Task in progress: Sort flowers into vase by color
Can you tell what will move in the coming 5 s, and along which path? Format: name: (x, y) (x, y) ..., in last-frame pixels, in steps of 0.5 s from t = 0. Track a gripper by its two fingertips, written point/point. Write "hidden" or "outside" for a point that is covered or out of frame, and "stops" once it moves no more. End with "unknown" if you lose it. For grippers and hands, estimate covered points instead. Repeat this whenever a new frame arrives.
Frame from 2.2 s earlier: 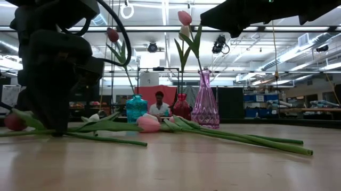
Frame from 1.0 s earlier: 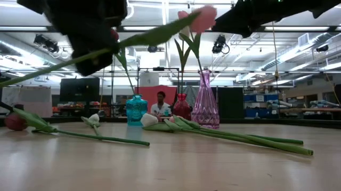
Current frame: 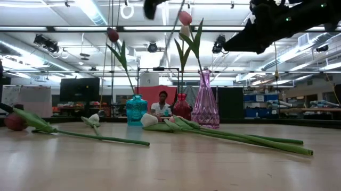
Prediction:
pink tulip: (176, 22) (208, 20) (213, 34) (212, 39) (215, 48) (221, 56) stops
tall pink-purple glass vase: (205, 102) (205, 102) (205, 102) (206, 102) (211, 102) (217, 103) stops
pink tulip: (197, 57) (198, 58) (199, 58) (199, 58) (204, 58) (207, 58) stops
robot's left gripper: outside outside (217, 6)/(218, 6) (215, 25)/(216, 25) (205, 44)/(210, 41) (196, 31)/(201, 27) (121, 81)/(126, 78) (69, 98)/(71, 99) (56, 96)/(68, 91) (41, 96)/(57, 90) (29, 98)/(50, 91)
robot's right gripper: (223, 47)/(224, 50) (233, 59)/(237, 60) (233, 60)/(237, 61) (233, 59)/(236, 61) (232, 59)/(235, 60) (231, 57)/(234, 59) (231, 56)/(234, 58) (231, 56)/(234, 58) (230, 53)/(233, 56) (226, 43)/(228, 45) (223, 25)/(224, 27)

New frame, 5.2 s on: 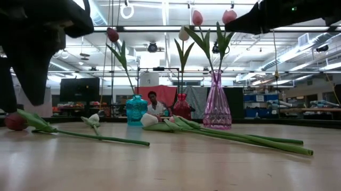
dark red tulip: (61, 131) (61, 131) (61, 131) (66, 130) (67, 130) (67, 130) (67, 130) (65, 131) (74, 125) (93, 115) (103, 120)
robot's left gripper: (14, 110)/(39, 103) outside/(23, 109) (47, 124)/(66, 123) (52, 126)/(69, 125) (63, 112)/(76, 112) (81, 111)/(78, 115) (79, 113)/(65, 117) (64, 130)/(52, 133) (65, 122)/(64, 123) (98, 107)/(97, 107) (109, 105)/(104, 107)
robot's right gripper: (224, 27)/(224, 29) (226, 28)/(226, 30) (226, 26)/(225, 28) (226, 27)/(225, 28) (226, 26)/(225, 28) (226, 26)/(225, 27) (226, 26)/(225, 28) (226, 26)/(225, 28) (226, 26)/(225, 27) (226, 22)/(225, 24) (226, 19)/(225, 22)

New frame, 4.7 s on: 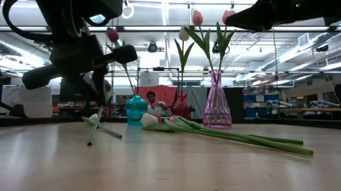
dark red tulip: (100, 110) (105, 126) (106, 127) (106, 127) (109, 127) (102, 128) (99, 115) (108, 79) (125, 57) (147, 46) (155, 42)
white tulip: (99, 126) (99, 126) (99, 126) (99, 126) (102, 126) (109, 127) (108, 127) (102, 126) stops
white tulip: (209, 133) (209, 133) (209, 133) (209, 133) (209, 133) (209, 133) (213, 134) (218, 135) stops
reddish tulip with dark green stem: (218, 132) (218, 132) (218, 132) (218, 132) (218, 132) (219, 132) (224, 132) (230, 133) stops
robot's left gripper: (104, 105)/(103, 105) (115, 102)/(102, 108) (110, 99)/(117, 101) (105, 122)/(119, 120) (99, 124)/(113, 123) (112, 131)/(118, 130) (102, 120)/(102, 120) (108, 85)/(108, 85) (132, 41)/(132, 41) (151, 47)/(151, 47) (157, 37)/(157, 37)

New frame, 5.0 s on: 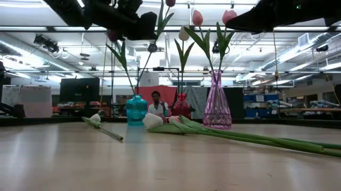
dark red tulip: (155, 42) (158, 55) (152, 62) (148, 69) stops
robot's left gripper: (157, 37)/(157, 37) (160, 52)/(160, 52) (153, 60)/(155, 61) (142, 66)/(148, 67) (146, 58)/(152, 58) (140, 67)/(142, 67) (122, 46)/(121, 45) (113, 36)/(108, 32) (105, 38)/(100, 34) (104, 34)/(99, 29) (104, 36)/(98, 31)
robot's right gripper: (227, 24)/(225, 26) (227, 25)/(225, 27) (227, 26)/(225, 28) (227, 26)/(225, 28) (227, 26)/(225, 28) (226, 22)/(225, 26) (226, 38)/(223, 45) (226, 62)/(227, 69) (251, 88)/(256, 94) (204, 113)/(211, 114) (201, 127)/(207, 126)

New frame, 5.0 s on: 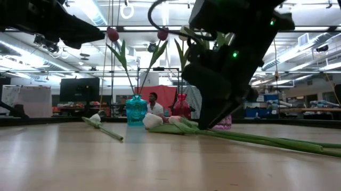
pink tulip: (229, 134) (232, 134) (224, 108) (216, 81) (196, 40) (185, 42) (182, 33) (182, 33) (177, 36) (178, 43) (181, 47)
robot's left gripper: (104, 36)/(98, 31) (103, 40)/(97, 36) (105, 39)/(103, 36) (105, 40)/(103, 36) (105, 39)/(102, 34) (117, 38)/(114, 31) (156, 36)/(156, 29) (183, 33)/(184, 26) (181, 37)/(181, 37) (177, 49)/(177, 49) (181, 50)/(181, 50)
robot's right gripper: (201, 127)/(207, 126) (204, 135)/(208, 135) (207, 123)/(207, 123) (205, 78)/(205, 79) (188, 37)/(188, 37) (172, 25)/(172, 25) (166, 5)/(166, 6) (166, 5)/(166, 6) (167, 11)/(168, 15) (167, 24)/(171, 31) (168, 29)/(170, 33)

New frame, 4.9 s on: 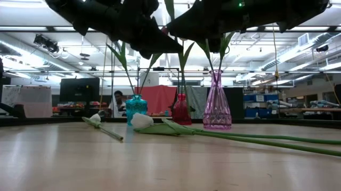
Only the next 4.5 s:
pink tulip: (178, 49) (193, 38) (209, 31) (216, 30) (213, 34) (215, 41) (217, 48) stops
robot's left gripper: (182, 49)/(182, 49) (181, 52)/(181, 49) (158, 49)/(156, 44) (144, 39)/(140, 32) (141, 44)/(138, 37) (140, 49)/(137, 42) (135, 43)/(131, 36) (116, 43)/(114, 38) (112, 41)/(109, 36) (106, 32)/(103, 27)
robot's right gripper: (168, 27)/(171, 32) (171, 31)/(172, 31) outside outside (204, 8)/(204, 9) (207, 36)/(210, 38) (214, 47)/(220, 52) (227, 46)/(232, 51) (240, 57)/(245, 65) (230, 73)/(234, 81)

